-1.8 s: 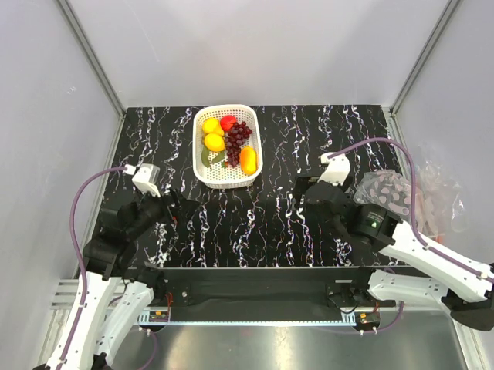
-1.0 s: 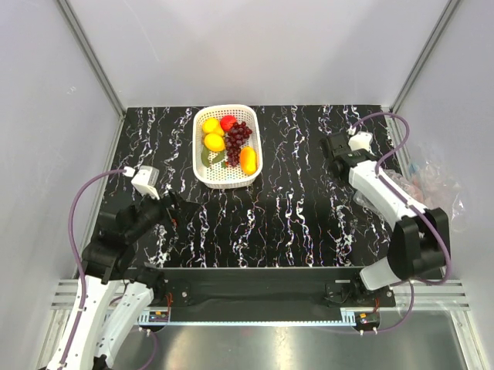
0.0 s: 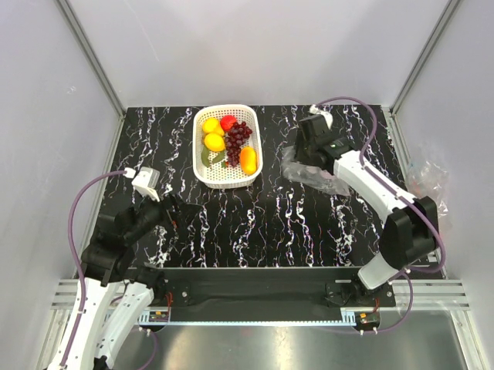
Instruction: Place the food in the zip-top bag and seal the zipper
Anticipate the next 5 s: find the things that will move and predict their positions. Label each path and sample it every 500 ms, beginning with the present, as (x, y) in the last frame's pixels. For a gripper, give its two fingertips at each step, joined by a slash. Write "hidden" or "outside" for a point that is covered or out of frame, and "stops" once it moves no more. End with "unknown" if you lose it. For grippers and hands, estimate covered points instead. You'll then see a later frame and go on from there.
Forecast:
clear zip-top bag with pink dots: (315, 170) (304, 167) (299, 166) (299, 167) (298, 174) (297, 181) (295, 182) (290, 181) stops
robot's left gripper: (177, 199)/(200, 205) (179, 200)/(202, 205) (181, 200)/(204, 205) (217, 202)/(239, 209) (249, 192)/(274, 198) (270, 182)/(295, 191) (271, 186)/(293, 203) (283, 188)/(290, 214) (289, 199)/(289, 199) (270, 195)/(270, 195) (285, 188)/(294, 213)
robot's right gripper: (296, 157)/(309, 159) (302, 146)/(319, 149) (325, 161)/(341, 171) (324, 174)/(329, 177) (312, 179)/(321, 182) (318, 181)/(336, 187) (342, 175)/(359, 186) (346, 177)/(362, 189) (346, 178)/(363, 189) (341, 180)/(357, 192) (340, 182)/(357, 194)

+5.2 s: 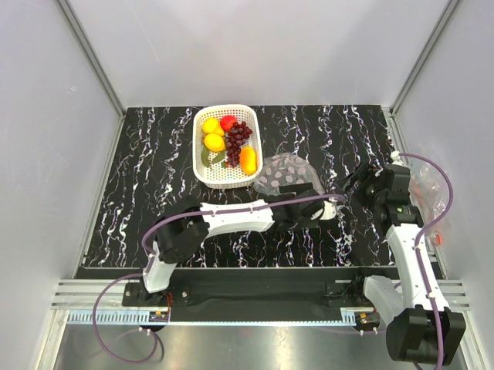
clear zip-top bag with pink dots: (289, 180) (290, 178) (290, 176) (279, 178) (264, 188) (264, 199) (262, 209) (261, 219) (260, 219) (260, 219) (285, 195)
robot's left gripper: (288, 190)/(292, 214) (286, 196)/(286, 196) (274, 185)/(274, 185) (263, 187)/(263, 187) (262, 183)/(262, 183) (262, 197)/(262, 197) (260, 205)/(260, 205) (258, 220)/(258, 220) (257, 221)/(257, 221) (257, 222)/(257, 222) (247, 201)/(259, 215)
robot's right gripper: (340, 183)/(357, 194) (340, 182)/(357, 194) (333, 184)/(349, 194) (326, 182)/(335, 185) (315, 171)/(321, 169) (299, 173)/(305, 167) (302, 173)/(312, 175) (303, 178)/(310, 189) (285, 190)/(290, 198) (280, 196)/(280, 196) (290, 168)/(290, 168)

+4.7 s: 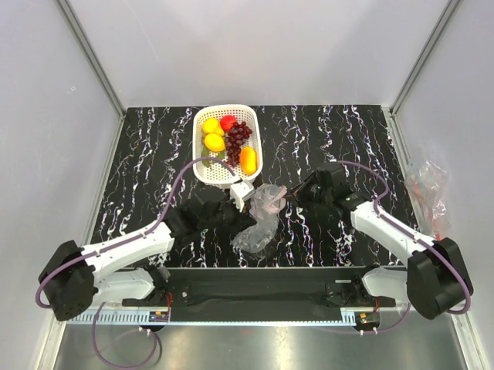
clear zip-top bag with pink dots: (260, 218) (306, 175) (306, 199) (304, 212) (303, 205) (306, 203) (303, 206) (300, 207) (301, 209) (302, 204) (304, 192)
robot's left gripper: (255, 220)/(257, 222) (242, 184)/(258, 198) (253, 203)/(269, 211) (261, 214)/(275, 217) (273, 213)/(279, 213) (280, 208)/(285, 208) (281, 209)/(281, 209) (270, 205)/(270, 205) (276, 207)/(276, 207) (273, 204)/(273, 204) (265, 200)/(265, 200)
robot's right gripper: (282, 195)/(282, 195) (297, 156)/(297, 156) (298, 201)/(298, 201) (287, 201)/(287, 201) (286, 196)/(286, 196) (284, 199)/(284, 199) (290, 200)/(290, 200) (304, 194)/(306, 194) (282, 210)/(296, 208) (291, 212)/(294, 212) (311, 200)/(311, 200)

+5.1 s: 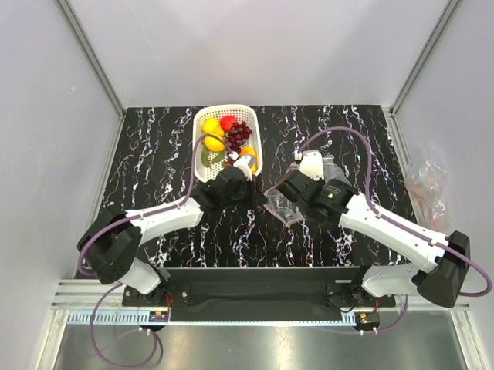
clear zip-top bag with pink dots: (304, 190) (303, 188) (302, 185) (302, 183) (301, 183) (300, 183) (299, 183) (300, 184) (303, 186) (312, 184) (313, 179)
orange-yellow mango: (248, 160) (248, 160) (248, 160) (248, 160) (249, 161) (246, 162) (248, 164) (262, 170) (277, 179) (284, 178) (289, 182)
robot's left gripper: (266, 199)/(266, 199) (253, 185)/(270, 187) (226, 143)/(248, 140) (230, 161)/(250, 158) (240, 162)/(258, 160) (240, 167)/(252, 165) (237, 162)/(248, 162) (263, 176)/(272, 182) (275, 181)/(282, 186) (278, 178)/(290, 182) (282, 186)/(294, 190)
robot's right gripper: (313, 198)/(313, 198) (315, 190)/(315, 190) (313, 186)/(313, 186) (311, 184)/(311, 184) (311, 183)/(311, 183) (310, 184)/(310, 184) (309, 188)/(309, 188) (305, 187)/(305, 187) (299, 187)/(299, 187) (298, 186)/(298, 186) (299, 180)/(299, 180)

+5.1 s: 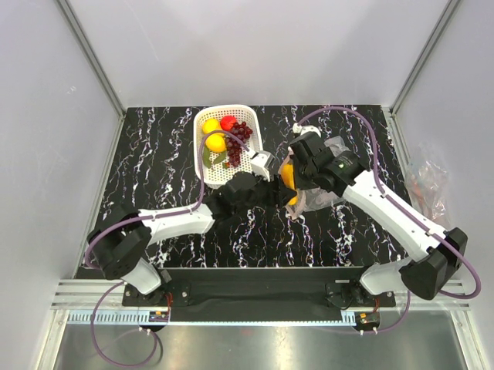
clear zip-top bag with pink dots: (313, 178) (313, 187) (314, 193) (311, 193) (310, 196) (310, 197) (310, 198) (310, 194) (287, 162) (294, 167) (304, 169)
orange-yellow mango: (290, 183) (299, 195) (304, 201) (306, 204) (305, 204) (304, 205) (304, 206) (306, 203) (279, 177) (294, 184) (309, 186)
robot's left gripper: (283, 187)/(295, 192) (281, 187)/(300, 196) (276, 186)/(296, 195) (270, 184)/(287, 190) (279, 191)/(279, 191) (279, 190)/(279, 190) (280, 190)/(280, 190) (281, 187)/(281, 187) (263, 160)/(263, 160) (270, 169)/(270, 169) (287, 170)/(287, 170)
robot's right gripper: (299, 181)/(299, 181) (300, 189)/(300, 189) (305, 192)/(305, 192) (303, 190)/(303, 190) (303, 188)/(310, 188) (304, 195)/(311, 195) (300, 200)/(305, 200) (309, 202)/(309, 202) (297, 172)/(297, 172) (316, 163)/(316, 163) (330, 165)/(330, 165)

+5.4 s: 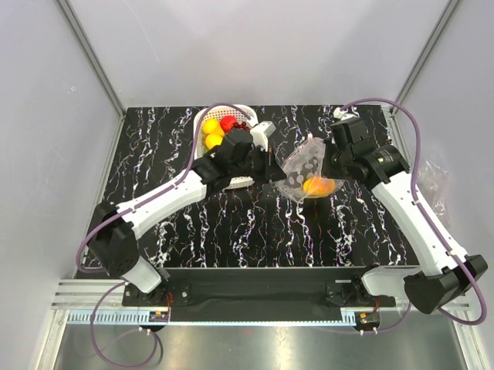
clear zip-top bag with pink dots: (310, 170) (317, 183) (317, 183) (316, 182) (315, 181) (308, 180) (305, 180) (305, 180) (305, 180) (303, 180) (300, 180)
orange-yellow mango: (319, 187) (331, 200) (330, 199) (329, 198) (327, 197) (316, 195) (310, 193) (310, 193) (310, 194) (309, 195) (306, 196)
robot's left gripper: (285, 176)/(285, 176) (269, 183)/(285, 187) (219, 146)/(241, 143) (203, 144)/(224, 136) (203, 147)/(223, 139) (203, 148)/(222, 141) (207, 153)/(218, 150) (204, 163)/(209, 162) (194, 143)/(211, 141) (199, 142)/(219, 151) (204, 135)/(222, 148)
robot's right gripper: (324, 170)/(324, 170) (320, 179)/(320, 179) (320, 179)/(320, 179) (317, 179)/(317, 179) (316, 179)/(316, 179) (317, 178)/(317, 178) (316, 178)/(316, 178) (316, 178)/(316, 178) (317, 178)/(317, 178) (315, 179)/(315, 179) (313, 180)/(313, 180)

